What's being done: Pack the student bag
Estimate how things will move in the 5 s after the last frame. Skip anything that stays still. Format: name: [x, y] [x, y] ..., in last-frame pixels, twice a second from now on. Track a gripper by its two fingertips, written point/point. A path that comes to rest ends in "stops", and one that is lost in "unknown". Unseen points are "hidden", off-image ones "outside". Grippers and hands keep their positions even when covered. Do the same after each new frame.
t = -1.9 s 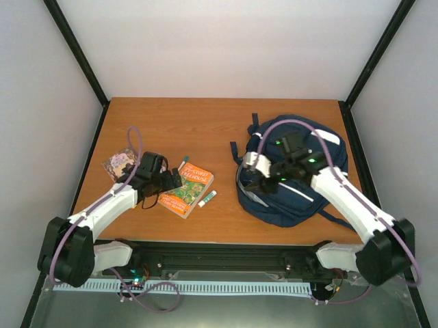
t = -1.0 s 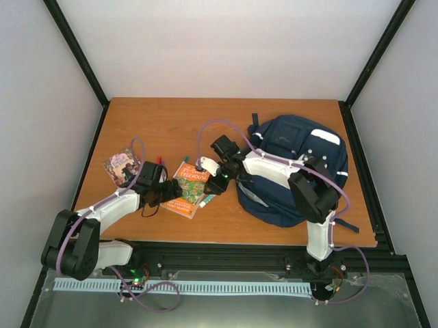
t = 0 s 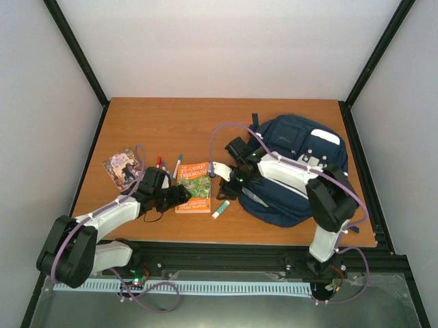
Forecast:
white and green glue stick: [220, 209] [223, 212] [225, 215] [225, 216] [198, 200] hidden hidden hidden hidden hidden hidden
left gripper: [190, 198]/[186, 188] [193, 197]/[189, 187] [197, 196]/[192, 187] [195, 192]/[191, 183] [171, 179]/[167, 166] [154, 174]/[150, 159] [154, 180]/[149, 165] [155, 183]/[150, 168] [155, 185]/[151, 170] stops
right gripper: [217, 197]/[222, 200] [223, 204]/[227, 207] [229, 210]/[232, 215] [229, 213]/[233, 219] [203, 199]/[205, 205] [177, 185]/[180, 191] [164, 180]/[171, 186] [159, 179]/[168, 184] [158, 178]/[167, 184] [160, 176]/[169, 182] [162, 177]/[170, 182]

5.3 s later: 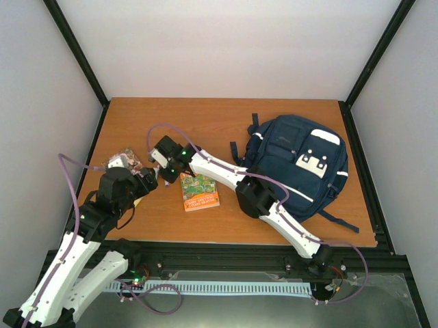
orange paperback book: [199, 184] [199, 184] [199, 184] [199, 184] [199, 184] [199, 184] [199, 184] [200, 184] [201, 178] [201, 175] [197, 178]
left gripper: [157, 186]/[153, 171] [159, 187]/[155, 172] [159, 187]/[155, 172] [168, 189]/[164, 176] [179, 192]/[174, 181] [189, 195]/[184, 186] [195, 189]/[188, 187] [197, 182]/[188, 189] [199, 172]/[190, 183] [202, 170]/[192, 180] [200, 181]/[194, 184]
right gripper: [162, 178]/[170, 183] [167, 178]/[174, 184] [167, 176]/[172, 181] [179, 177]/[184, 182] [194, 179]/[198, 183] [208, 180]/[212, 184] stops

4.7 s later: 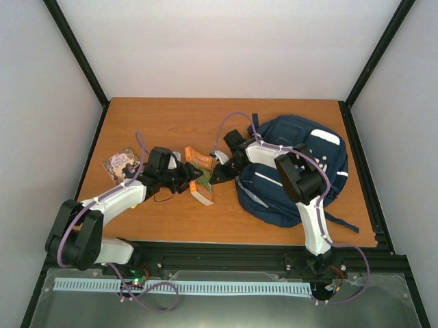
orange paperback book: [200, 176] [195, 180] [202, 167] [212, 167] [221, 175] [233, 184] [247, 195] [261, 203] [278, 199] [288, 191] [286, 187]
left gripper: [203, 173]/[193, 181] [198, 186]/[195, 185] [203, 177]/[199, 178] [210, 178]/[206, 180] [217, 186]/[213, 188] [227, 195]/[223, 196] [239, 204]/[235, 204] [253, 211]/[249, 210] [270, 207]/[266, 207] [281, 198]/[276, 197] [276, 192]/[272, 190]
right gripper: [209, 182]/[212, 184] [209, 182]/[212, 184] [234, 170]/[240, 176] [261, 186]/[268, 192] [274, 206]/[282, 212] [276, 198]/[283, 203] [277, 178]/[282, 181] [274, 165]/[278, 168] [273, 160]/[277, 164] [277, 160]/[281, 164] [284, 165]/[287, 168]

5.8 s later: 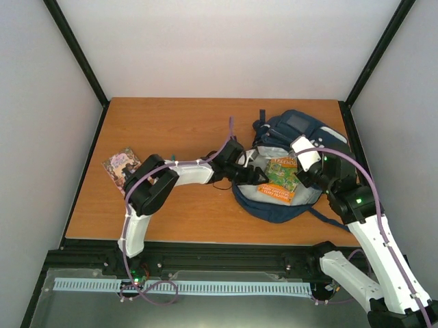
orange paperback book: [281, 179] [281, 179] [282, 179] [290, 174] [291, 173] [293, 172] hidden hidden hidden hidden hidden
left gripper: [269, 181]/[264, 178] [266, 188]/[263, 184] [266, 190]/[263, 187] [276, 163]/[270, 170] [269, 176]/[266, 180] [285, 190]/[281, 192] [279, 188]/[275, 191] [271, 186]/[268, 189] [245, 181]/[242, 186] [225, 171]/[223, 169] [201, 164]/[200, 153]
right gripper: [296, 172]/[298, 176] [294, 173]/[297, 176] [293, 173]/[296, 176] [293, 173]/[296, 176] [293, 173]/[295, 176] [291, 172]/[294, 176] [289, 174]/[293, 178] [288, 176]/[291, 180] [283, 193]/[289, 199] [275, 200]/[283, 208] [262, 193]/[269, 198]

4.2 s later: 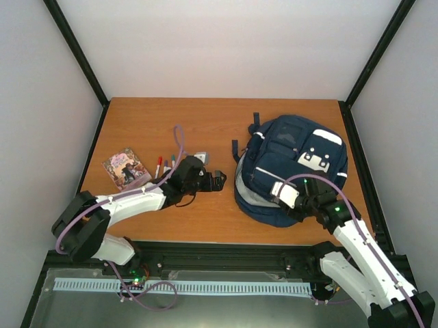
pink illustrated book: [127, 172] [127, 172] [127, 172] [127, 172] [127, 172] [129, 168] [143, 156] [150, 151] [150, 151] [154, 144] [172, 138]
red-capped marker: [157, 171] [157, 171] [157, 171] [157, 171] [157, 171] [157, 171] [163, 168] [166, 167] stops
left gripper: [227, 178]/[223, 183] [224, 166]/[224, 158] [181, 163]/[179, 150] [159, 166]/[159, 157] [136, 170]/[139, 164] [129, 165]/[132, 161] [148, 163]/[151, 158] [149, 154]/[151, 150] [139, 143]/[143, 139] [145, 133]/[148, 129] [166, 128]/[168, 122]
right gripper: [280, 207]/[287, 215] [271, 195]/[279, 202] [255, 191]/[260, 196] stops

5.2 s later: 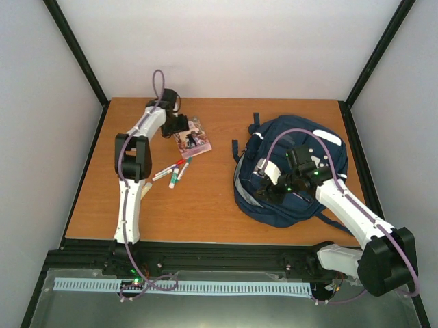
pink illustrated book: [192, 138] [207, 145] [218, 149] [218, 149] [218, 149] [219, 148] [220, 146] [220, 147] [214, 154] [210, 159] [209, 159]
left gripper: [188, 129]/[188, 121] [205, 143]/[205, 134] [218, 154]/[217, 145] [214, 147]/[209, 145] [211, 141]/[204, 144] [212, 140]/[205, 144] [212, 139]/[205, 144] [213, 140]/[206, 146] [217, 151]/[208, 158] [218, 159]/[208, 166] [214, 159]/[203, 167]
right gripper: [253, 194]/[259, 198] [238, 164]/[242, 168] [227, 141]/[231, 146] [229, 141]/[233, 146] [231, 141]/[234, 145] [231, 141]/[234, 145] [231, 141]/[234, 145] [230, 141]/[233, 145] [225, 145]/[228, 149] [221, 148]/[224, 152] [220, 149]/[224, 152]

